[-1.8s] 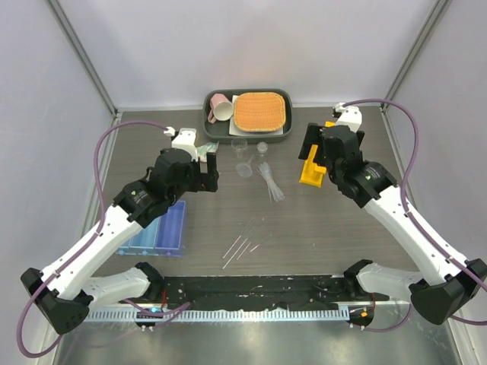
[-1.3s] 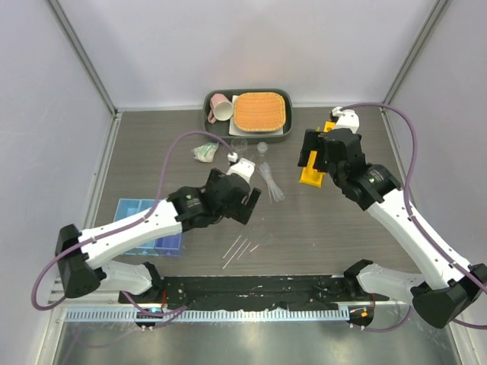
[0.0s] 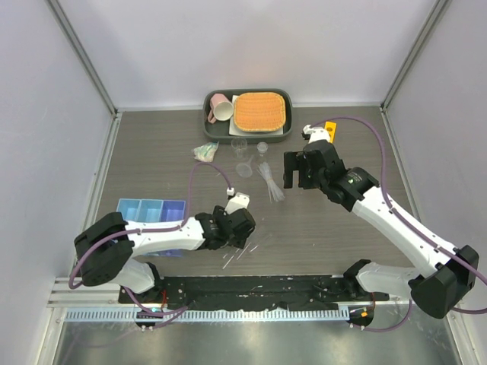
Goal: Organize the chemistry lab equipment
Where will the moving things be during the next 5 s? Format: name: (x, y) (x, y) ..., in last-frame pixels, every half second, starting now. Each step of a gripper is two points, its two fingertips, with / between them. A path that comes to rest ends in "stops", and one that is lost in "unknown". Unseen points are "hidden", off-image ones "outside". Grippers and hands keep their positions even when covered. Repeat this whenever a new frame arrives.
glass test tube: (238, 238) (238, 238) (238, 238) (238, 229) (239, 210) (264, 220) (272, 221) (275, 226) (275, 223) (276, 219) (285, 190)
robot's left gripper: (221, 230)/(240, 236) (220, 234)/(236, 239) (228, 237)/(232, 238) (228, 235)/(231, 236) (234, 211)/(238, 213) (257, 228)/(260, 230) (262, 233)/(264, 236) (262, 238)/(263, 241) (262, 235)/(262, 239) (261, 233)/(262, 242) (232, 195)/(254, 205)
robot's right gripper: (285, 177)/(313, 174) (283, 180)/(310, 176) (282, 182)/(310, 178) (283, 186)/(310, 182) (280, 186)/(307, 183) (277, 210)/(295, 202) (279, 219)/(294, 212) (277, 216)/(285, 211) (277, 214)/(282, 211) (278, 212)/(281, 211) (285, 188)/(290, 187)

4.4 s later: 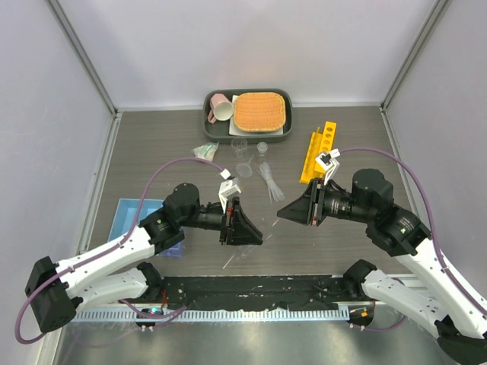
glass test tube: (275, 222) (284, 194) (302, 155) (324, 120) (334, 117) (335, 117) (335, 118) (334, 122) stops
robot's left gripper: (262, 236)/(262, 239) (240, 198)/(259, 211) (211, 205)/(235, 212) (210, 218)/(232, 225) (208, 222)/(230, 227) stops
robot's right gripper: (278, 213)/(281, 211) (282, 195)/(287, 194) (305, 138)/(311, 139) (335, 98)/(340, 99) (340, 97)/(346, 99) (339, 97)/(345, 99) (341, 99)/(346, 100) (336, 111)/(341, 113) (335, 114)/(340, 115) (333, 114)/(342, 117) (331, 111)/(346, 115)

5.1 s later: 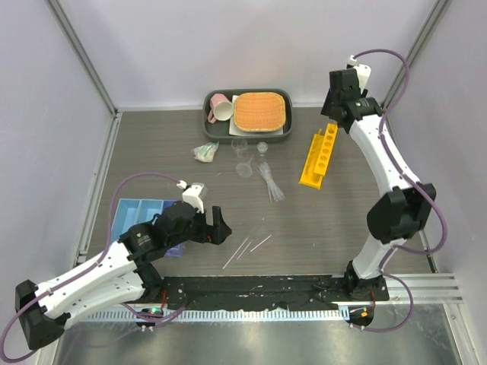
glass test tube: (240, 248) (240, 248) (240, 248) (240, 248) (240, 248) (240, 248) (240, 248) (234, 231) (253, 215) (265, 223) (267, 229)
robot's left gripper: (208, 225)/(230, 230) (214, 237)/(235, 243) (221, 247)/(236, 253) (219, 253)/(233, 259) (216, 257)/(229, 262) (226, 258)/(235, 262) (230, 258)/(234, 260) (220, 246)/(224, 248) (240, 229)/(244, 231) (256, 235)/(258, 237) (250, 244)/(250, 247)
robot's right gripper: (331, 110)/(347, 115) (302, 150)/(319, 150) (305, 165)/(323, 165) (305, 170)/(323, 170) (303, 174)/(320, 173) (302, 177)/(319, 176) (301, 179)/(318, 178) (300, 180)/(317, 178) (288, 187)/(305, 183) (280, 204)/(290, 196) (286, 208)/(294, 198)

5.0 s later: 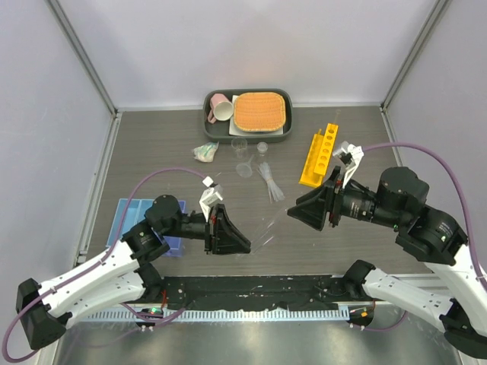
glass test tube: (267, 229) (269, 230) (269, 228) (269, 228) (269, 218) (280, 186) (320, 155) (341, 133) (339, 127) (335, 122) (335, 122)
robot's left gripper: (250, 244)/(250, 248) (252, 246)/(251, 250) (252, 243)/(251, 247) (251, 244)/(251, 247) (253, 231)/(256, 241) (216, 200)/(232, 204) (205, 220)/(221, 222) (206, 228)/(220, 229) (193, 226)/(218, 226) stops
robot's right gripper: (287, 209)/(294, 200) (275, 217)/(280, 208) (277, 218)/(281, 211) (279, 217)/(281, 213) (278, 207)/(281, 203) (290, 169)/(296, 167) (326, 132)/(333, 132) (349, 116)/(355, 117) (341, 109)/(346, 110) (339, 103)/(345, 105) (338, 105)/(344, 107)

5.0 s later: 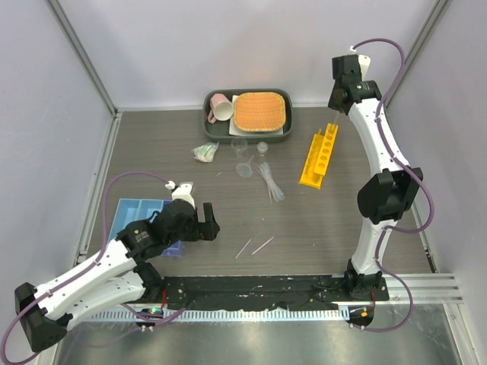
robot's left gripper: (192, 227)/(218, 227) (192, 227)/(218, 227) (192, 227)/(218, 227) (193, 228)/(219, 228) (193, 228)/(219, 229) (197, 225)/(222, 226) (216, 238)/(240, 244) (225, 244)/(244, 250) (229, 250)/(245, 255) (235, 250)/(240, 252) (230, 249)/(233, 250)
robot's right gripper: (338, 106)/(344, 107) (337, 110)/(342, 111) (333, 118)/(338, 119) (332, 122)/(337, 123) (325, 125)/(339, 129) (330, 125)/(348, 130) (310, 150)/(331, 151) (310, 162)/(331, 162) (309, 167)/(329, 167) (304, 171)/(325, 170) (300, 173)/(320, 172)

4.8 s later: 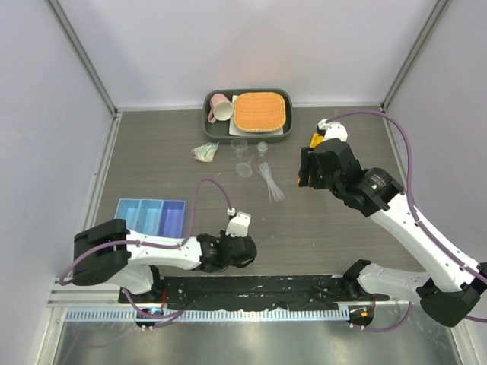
glass test tube: (246, 240) (247, 223) (264, 230) (268, 240) (272, 248) (274, 247) (275, 245) (276, 243) (275, 233) (290, 201) (321, 162)
robot's left gripper: (234, 250)/(238, 251) (230, 235)/(234, 236) (250, 244)/(252, 246) (249, 258)/(249, 260) (255, 263)/(254, 265) (256, 263)/(256, 265) (257, 260)/(256, 262) (258, 258)/(257, 261) (250, 237)/(257, 254) (207, 218)/(230, 224) (210, 231)/(233, 236)
robot's right gripper: (301, 173)/(321, 172) (292, 176)/(311, 174) (284, 206)/(295, 198) (296, 228)/(302, 218) (289, 232)/(293, 224) (287, 232)/(289, 225) (285, 233)/(287, 228) (285, 232)/(286, 230) (285, 222)/(287, 220) (297, 186)/(302, 185) (325, 148)/(330, 148)

